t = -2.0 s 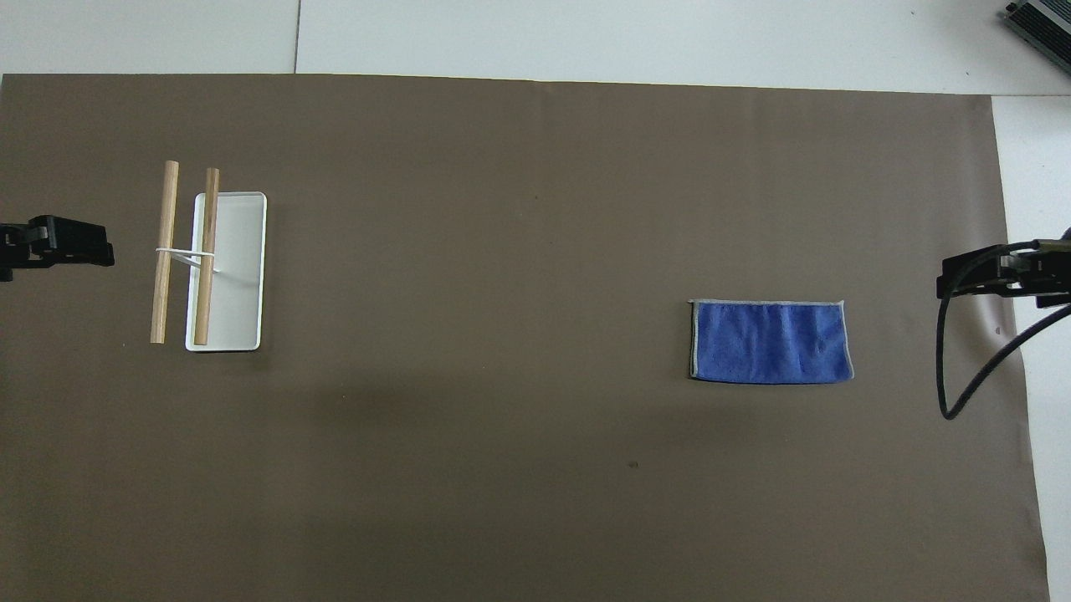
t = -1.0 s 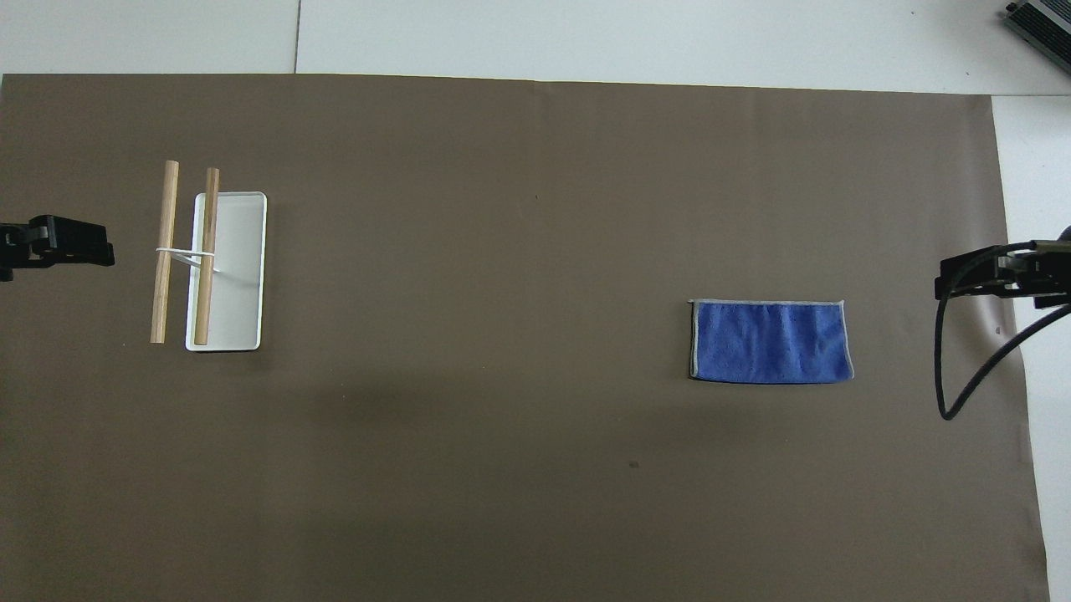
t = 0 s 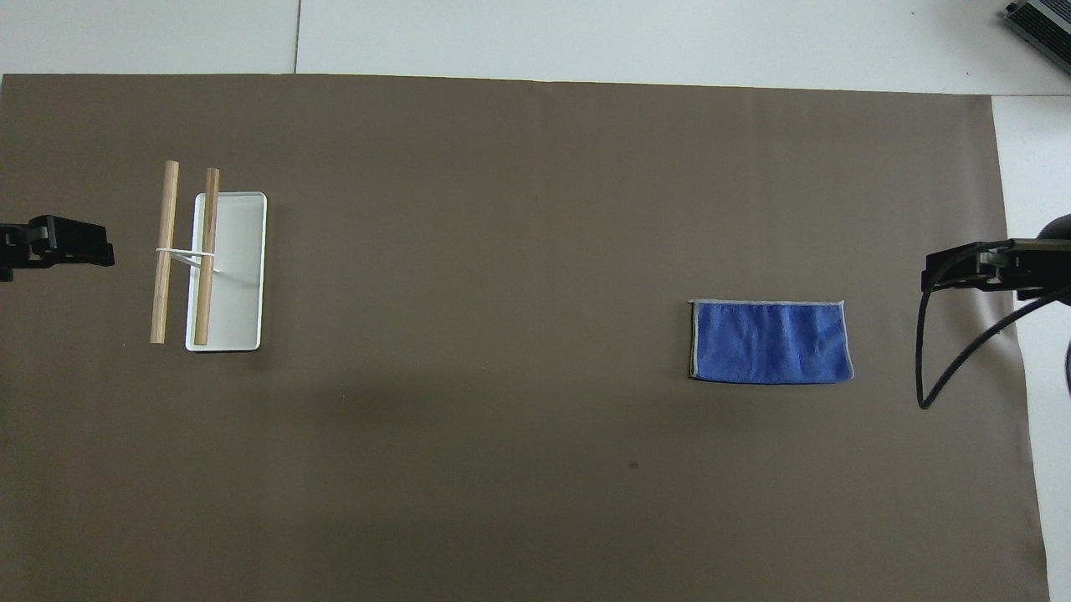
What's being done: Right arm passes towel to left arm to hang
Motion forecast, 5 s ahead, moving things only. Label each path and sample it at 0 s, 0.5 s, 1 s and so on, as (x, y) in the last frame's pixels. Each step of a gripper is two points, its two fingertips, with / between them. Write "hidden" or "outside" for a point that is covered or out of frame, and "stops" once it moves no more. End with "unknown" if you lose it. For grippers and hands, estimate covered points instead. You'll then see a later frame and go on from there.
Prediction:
blue towel: (771, 341) (771, 341) (771, 341) (771, 341) (771, 341) (767, 330) (744, 284) (674, 255) (598, 230) (529, 210) (509, 215)
robot's left gripper: (102, 254)/(7, 269) (102, 254)/(7, 269) (102, 254)/(7, 269) (102, 254)/(7, 269) (102, 254)/(7, 269) (102, 254)/(7, 269) (102, 254)/(7, 269) (102, 254)/(7, 269) (102, 254)/(7, 269) (131, 256)/(38, 270) (295, 204)/(259, 274)
robot's right gripper: (1022, 283)/(928, 276) (890, 282)/(817, 282) (833, 303)/(771, 307) (822, 314)/(764, 316) (798, 316)/(781, 316) (793, 306)/(791, 306) (773, 256)/(770, 256) (709, 225)/(707, 224) (627, 195)/(626, 192) (554, 182)/(554, 179) (547, 185)/(547, 182)

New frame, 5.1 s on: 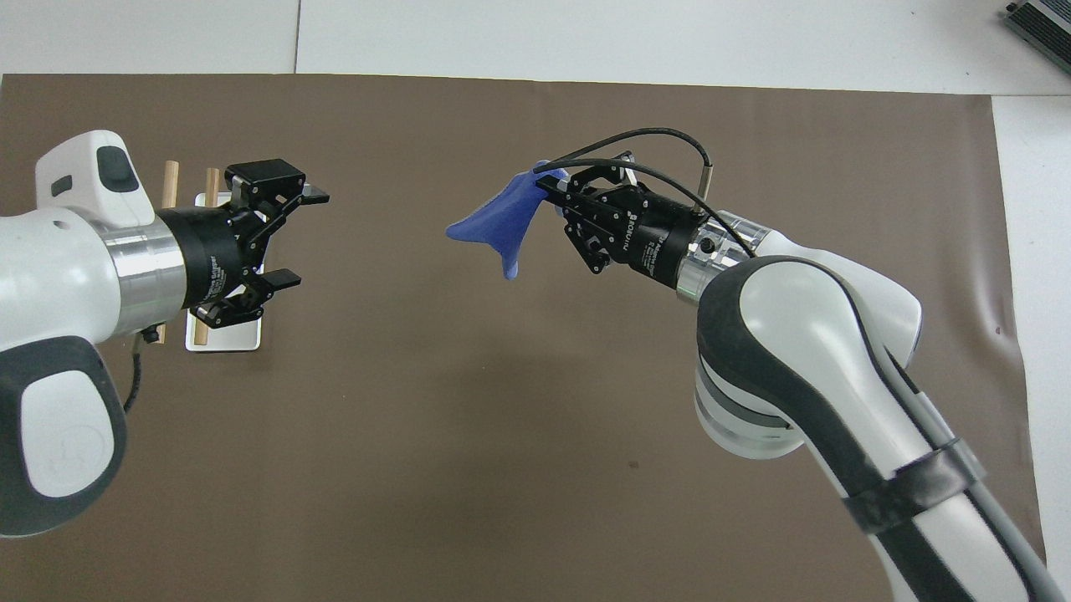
blue towel: (505, 216) (490, 213) (472, 224) (469, 219) (414, 211) (299, 206) (226, 236) (199, 239) (191, 238) stops
robot's left gripper: (317, 195)/(291, 271) (387, 189)/(391, 266) (432, 186)/(449, 261) (434, 196)/(443, 234) (401, 196)/(402, 197) (286, 180)/(286, 181) (176, 188)/(176, 190) (126, 208)/(127, 210) (117, 235)/(118, 236) (108, 263)/(109, 264) (116, 267)/(116, 268)
robot's right gripper: (543, 187)/(543, 184) (529, 187)/(530, 184) (510, 195)/(510, 192) (510, 195)/(510, 192) (506, 197)/(507, 195) (557, 228)/(549, 178) (652, 226)/(609, 193) (770, 232)/(708, 223) (925, 248)/(847, 238) (1037, 277)/(944, 264) (1052, 293)/(958, 277)

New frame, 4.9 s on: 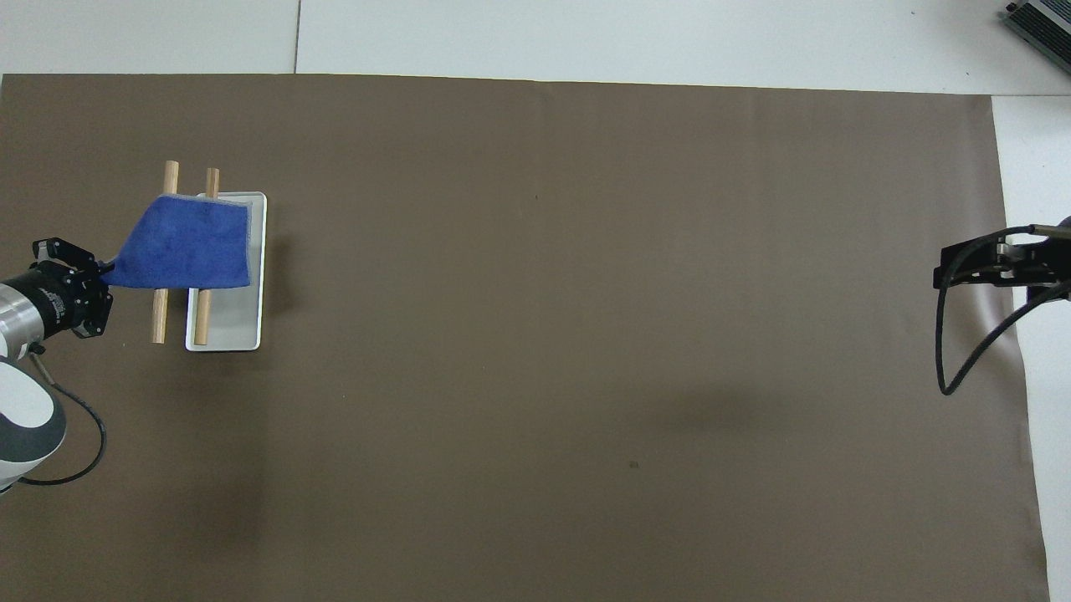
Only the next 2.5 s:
robot's left gripper: (112, 265)/(113, 267) (134, 272)/(134, 273) (144, 269)/(145, 270) (108, 210)/(122, 247) (71, 173)/(69, 234) (91, 183)/(54, 232)
robot's right gripper: (1040, 289)/(947, 275) (1061, 295)/(966, 279) (1052, 295)/(956, 280) stops

